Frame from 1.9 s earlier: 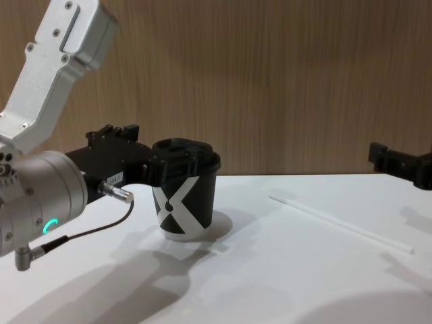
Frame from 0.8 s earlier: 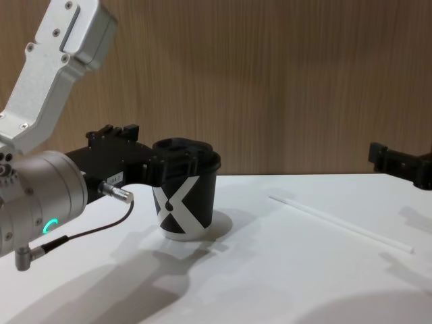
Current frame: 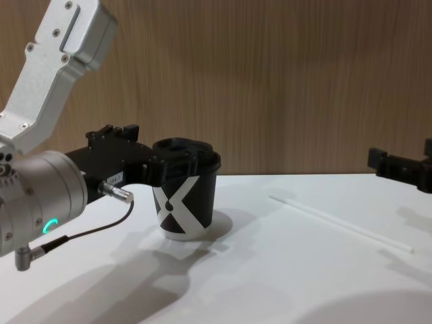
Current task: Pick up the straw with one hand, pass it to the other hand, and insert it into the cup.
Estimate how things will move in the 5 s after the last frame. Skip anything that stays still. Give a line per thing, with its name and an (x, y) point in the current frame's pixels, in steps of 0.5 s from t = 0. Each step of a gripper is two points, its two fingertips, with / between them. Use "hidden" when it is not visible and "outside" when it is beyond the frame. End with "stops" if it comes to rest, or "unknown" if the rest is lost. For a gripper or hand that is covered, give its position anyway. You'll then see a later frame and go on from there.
right gripper: (373, 158)/(429, 147) (369, 180)/(418, 164) (365, 196)/(409, 175) (363, 209)/(405, 186) (361, 220)/(402, 197) (361, 227)/(401, 205) (362, 232)/(399, 212) (366, 233)/(393, 218) (371, 234)/(387, 226) (378, 238)/(384, 235) (381, 237)/(386, 234)

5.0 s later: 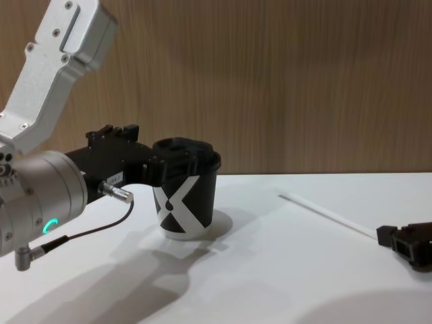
white straw: (346, 221) (346, 125) (350, 29) (344, 17) (334, 27) (331, 29) (328, 32) stops
left gripper: (203, 159)/(134, 132) (203, 159)/(134, 132) (203, 159)/(134, 132) (211, 141)/(144, 117) (230, 84)/(170, 73) (253, 52)/(197, 45) (277, 19)/(224, 17) (296, 0)/(244, 0) (306, 0)/(255, 0) (316, 0)/(267, 0) (313, 0)/(279, 0)
right gripper: (381, 237)/(386, 234) (383, 146)/(387, 143) (385, 53)/(389, 51) (371, 37)/(375, 35) (358, 47)/(362, 44) (355, 50)/(359, 47) (352, 53)/(356, 50) stops

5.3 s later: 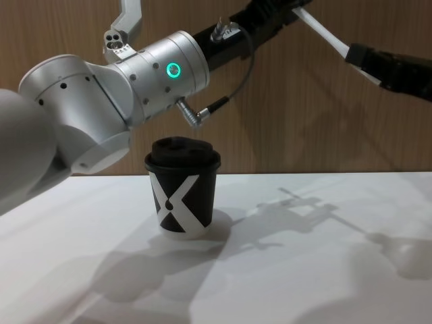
white straw: (325, 34) (319, 43) (299, 56) (275, 62) (247, 59) (219, 56) (198, 57) (190, 64) (188, 70) (187, 77) (188, 90)
left gripper: (306, 0)/(286, 0) (291, 8)/(285, 4) (280, 10)/(273, 6) (264, 9)/(257, 6) (242, 6)/(236, 4) (220, 2)/(214, 1) (205, 0)/(199, 0) (200, 4)/(194, 3) (198, 12)/(192, 10) (197, 21)/(191, 19) (198, 38)/(190, 36)
right gripper: (350, 55)/(354, 52) (350, 54)/(354, 51) (340, 52)/(358, 51) (334, 51)/(362, 51) (331, 51)/(365, 52) (329, 51)/(368, 52) stops

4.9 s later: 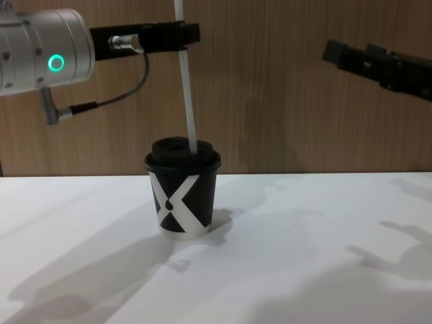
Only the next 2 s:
white straw: (187, 84) (190, 117) (200, 122) stops
left gripper: (196, 33)/(190, 31) (207, 55)/(188, 54) (221, 73)/(180, 67) (223, 92)/(167, 81) (223, 101)/(165, 90)

